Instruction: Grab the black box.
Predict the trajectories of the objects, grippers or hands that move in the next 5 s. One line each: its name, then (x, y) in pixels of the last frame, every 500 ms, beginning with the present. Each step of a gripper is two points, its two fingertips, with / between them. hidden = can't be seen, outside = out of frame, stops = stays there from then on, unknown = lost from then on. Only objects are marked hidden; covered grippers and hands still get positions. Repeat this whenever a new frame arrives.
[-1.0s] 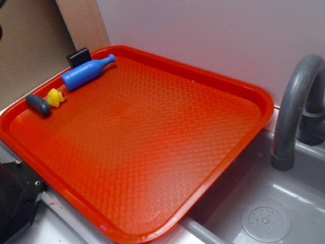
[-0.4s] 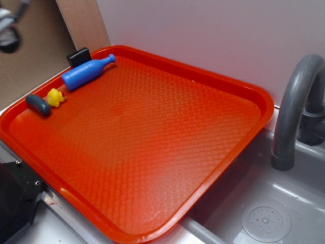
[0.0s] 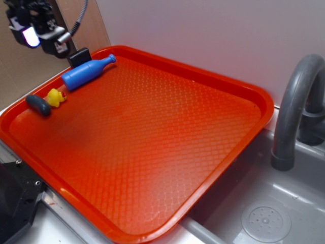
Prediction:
blue plastic bottle: (86, 72) (86, 72) (86, 72) (86, 72) (86, 72) (86, 72) (86, 72) (85, 73) (77, 78) (72, 80) (67, 88)
yellow rubber duck: (56, 98) (56, 98) (56, 98) (56, 98) (56, 98) (56, 98) (56, 98) (56, 98) (56, 98) (53, 99) (47, 107)
dark green toy cucumber: (39, 105) (39, 105) (39, 105) (39, 105) (39, 105) (39, 105) (39, 105) (39, 105) (39, 105) (37, 106) (30, 112)
robot's right gripper: (33, 45)/(56, 52) (37, 52)/(62, 60) (42, 55)/(65, 60) (49, 53)/(72, 56) (61, 48)/(84, 53) (65, 51)/(87, 58) (63, 52)/(85, 59) (56, 49)/(79, 55) (64, 55)/(85, 62) (69, 62)/(84, 68) (70, 64)/(84, 69)

